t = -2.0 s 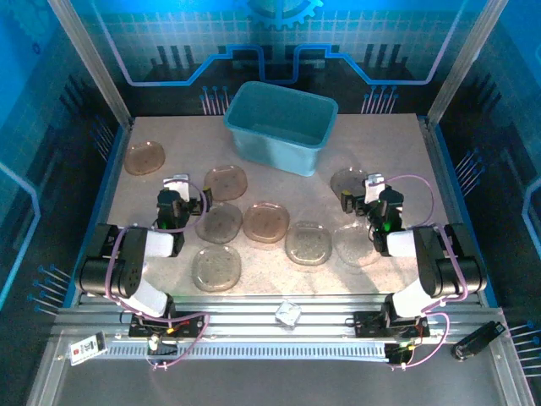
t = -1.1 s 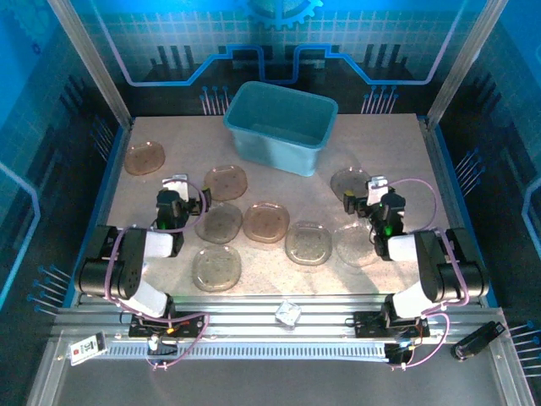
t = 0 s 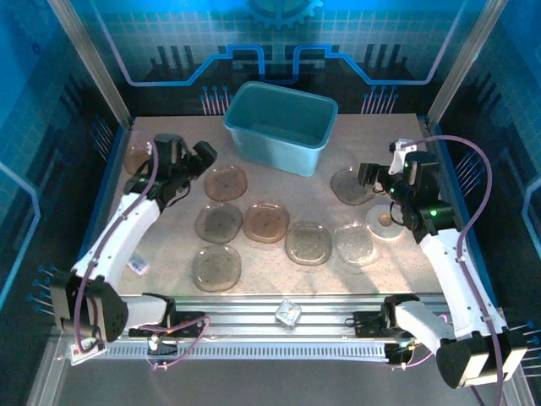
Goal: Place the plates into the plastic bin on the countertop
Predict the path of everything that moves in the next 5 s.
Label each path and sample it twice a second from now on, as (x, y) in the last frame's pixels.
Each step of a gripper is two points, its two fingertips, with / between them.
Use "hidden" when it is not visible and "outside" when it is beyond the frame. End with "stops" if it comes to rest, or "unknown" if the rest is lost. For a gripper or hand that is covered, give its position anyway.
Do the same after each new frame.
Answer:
teal plastic bin: (281, 128) (281, 128) (281, 128) (281, 129) (288, 131) (295, 138) (298, 147) stops
robot's left gripper: (189, 172)/(210, 153) (234, 162)/(253, 141) (259, 150)/(277, 132) (266, 148)/(277, 137) (265, 143)/(272, 137) (261, 141)/(266, 138) (260, 141)/(265, 139) (258, 146)/(264, 144) stops
robot's right gripper: (365, 166)/(389, 168) (355, 176)/(377, 178) (347, 181)/(367, 181) (346, 181)/(366, 182) (345, 180)/(364, 181) (362, 179)/(381, 183) (374, 186)/(390, 191) (370, 180)/(383, 183) (369, 184)/(380, 186) (363, 179)/(374, 179) (364, 180)/(369, 180)

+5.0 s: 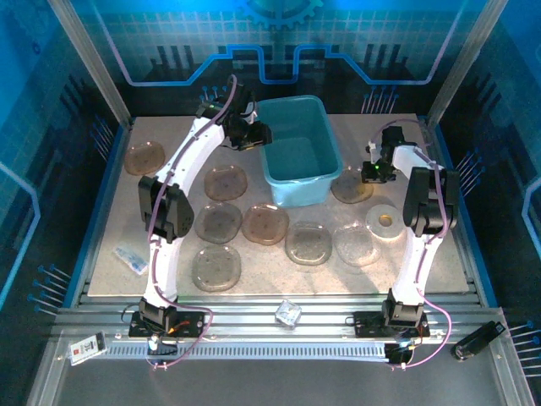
gray translucent plate: (351, 184) (350, 182) (370, 167) (372, 127) (343, 120) (320, 118) (303, 121) (294, 131) (290, 142) (290, 148) (289, 155)
robot's left gripper: (255, 145)/(268, 143) (253, 146)/(266, 144) (257, 151)/(269, 149) (261, 153)/(268, 153) (263, 153)/(269, 153) (263, 159)/(273, 158) (238, 141)/(250, 138) (210, 148)/(222, 143) (200, 151)/(212, 145) stops
robot's right gripper: (364, 180)/(369, 180) (367, 180)/(368, 180) (389, 167)/(390, 167) (399, 130)/(400, 130) (368, 122)/(369, 122) (344, 127)/(344, 128) (325, 137)/(325, 138) (305, 145)/(306, 146) (302, 153)/(302, 153) (297, 159)/(297, 160) (297, 170)/(297, 171)

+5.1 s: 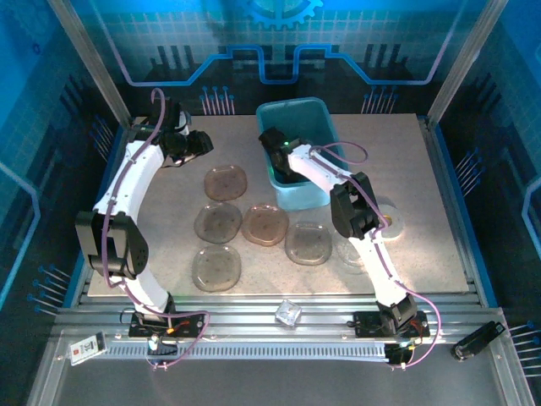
brown translucent plate: hidden (145, 158) (145, 158) (145, 158) (145, 158) (147, 159) (150, 160) (153, 161) (161, 164) (171, 152) (189, 145)
robot's left gripper: (196, 154)/(209, 148) (189, 157)/(203, 150) (164, 165)/(178, 153) (152, 176)/(163, 161) (145, 180)/(150, 162) (148, 184)/(150, 167) (147, 182)/(148, 174) (149, 177)/(149, 177) (158, 183)/(158, 183) (164, 171)/(164, 170) (181, 169)/(181, 169)
robot's right gripper: (295, 166)/(297, 173) (299, 144)/(308, 167) (302, 125)/(318, 144) (327, 113)/(343, 125) (333, 116)/(348, 122) (334, 116)/(346, 121) (335, 117)/(345, 120) (335, 114)/(344, 116) (317, 121)/(325, 123) (281, 144)/(291, 145) (263, 161)/(278, 163)

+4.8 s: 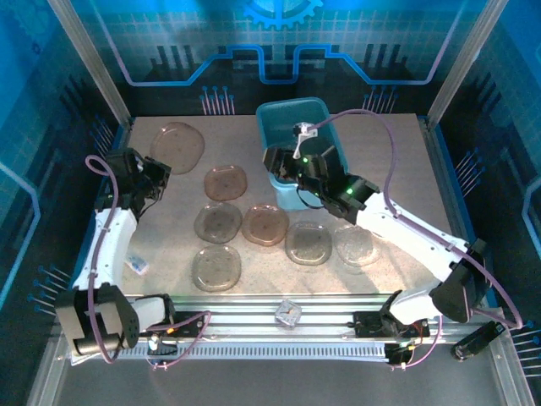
brown translucent plate: (178, 148) (202, 142) (221, 137) (238, 134) (249, 131) (258, 130) (268, 128) (285, 122) (294, 126) (292, 141) (292, 149)
robot's left gripper: (169, 170)/(169, 169) (188, 166)/(189, 166) (204, 161)/(204, 160) (218, 152)/(218, 152) (227, 152)/(227, 152) (229, 152)/(231, 151) (215, 143)/(234, 132) (181, 150)/(198, 136) (180, 161)/(198, 149) (182, 168)/(200, 157) (183, 173)/(201, 163)
robot's right gripper: (269, 152)/(281, 154) (260, 160)/(275, 162) (252, 159)/(264, 165) (251, 156)/(259, 163) (261, 154)/(265, 159) (265, 154)/(266, 154) (277, 149)/(278, 149) (305, 143)/(305, 143) (304, 143)/(304, 143) (301, 156)/(302, 156) (299, 160)/(300, 160)

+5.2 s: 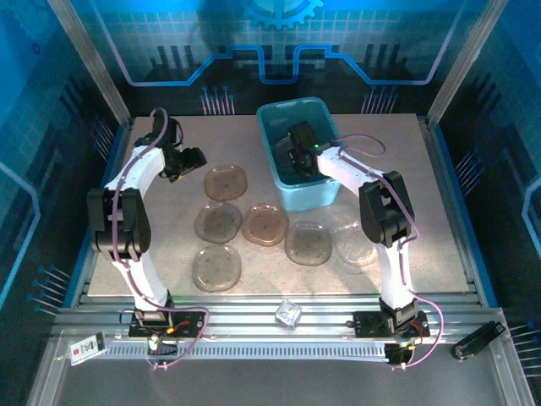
brown translucent plate: (226, 183) (226, 183) (226, 183) (226, 183) (226, 183) (226, 183) (226, 183) (226, 183) (226, 183) (228, 181) (223, 166)
robot's left gripper: (183, 174)/(201, 164) (184, 176)/(202, 167) (184, 178)/(202, 169) (183, 174)/(201, 164) (183, 174)/(201, 164) (188, 175)/(207, 166) (190, 182)/(209, 174) (201, 188)/(215, 184) (206, 190)/(213, 188) (209, 187)/(209, 186) (200, 170)/(201, 170)
robot's right gripper: (299, 164)/(300, 165) (300, 163)/(301, 168) (297, 153)/(306, 172) (295, 142)/(307, 164) (291, 133)/(306, 155) (300, 127)/(318, 146) (303, 142)/(321, 157) (304, 143)/(320, 156) (303, 142)/(318, 154) (302, 144)/(316, 156) (294, 145)/(308, 156)

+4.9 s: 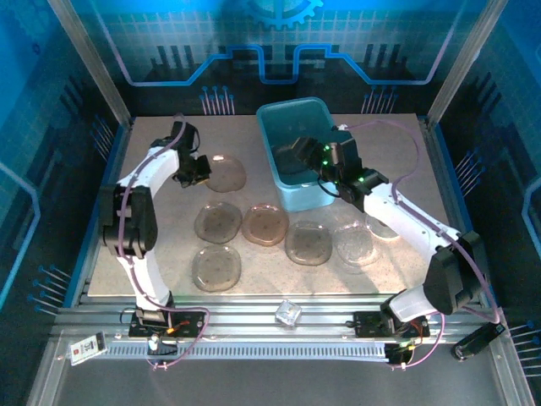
brown translucent plate: (224, 173) (221, 135) (243, 123) (255, 120) (266, 116) (278, 112) (299, 110) (299, 125) (296, 135) (294, 139) (293, 149)
robot's left gripper: (204, 179)/(204, 179) (196, 148)/(197, 148) (224, 136)/(224, 136) (234, 137)/(235, 137) (237, 133)/(237, 133) (218, 117)/(243, 109) (211, 119)/(233, 110) (213, 124)/(235, 115) (197, 133)/(218, 123) stops
robot's right gripper: (299, 145)/(313, 156) (276, 141)/(288, 149) (263, 140)/(273, 148) (264, 138)/(269, 144) (267, 140)/(268, 141) (287, 132)/(288, 132) (310, 128)/(310, 129) (307, 145)/(308, 146) (302, 155)/(302, 156) (298, 152)/(298, 153) (297, 162)/(297, 163)

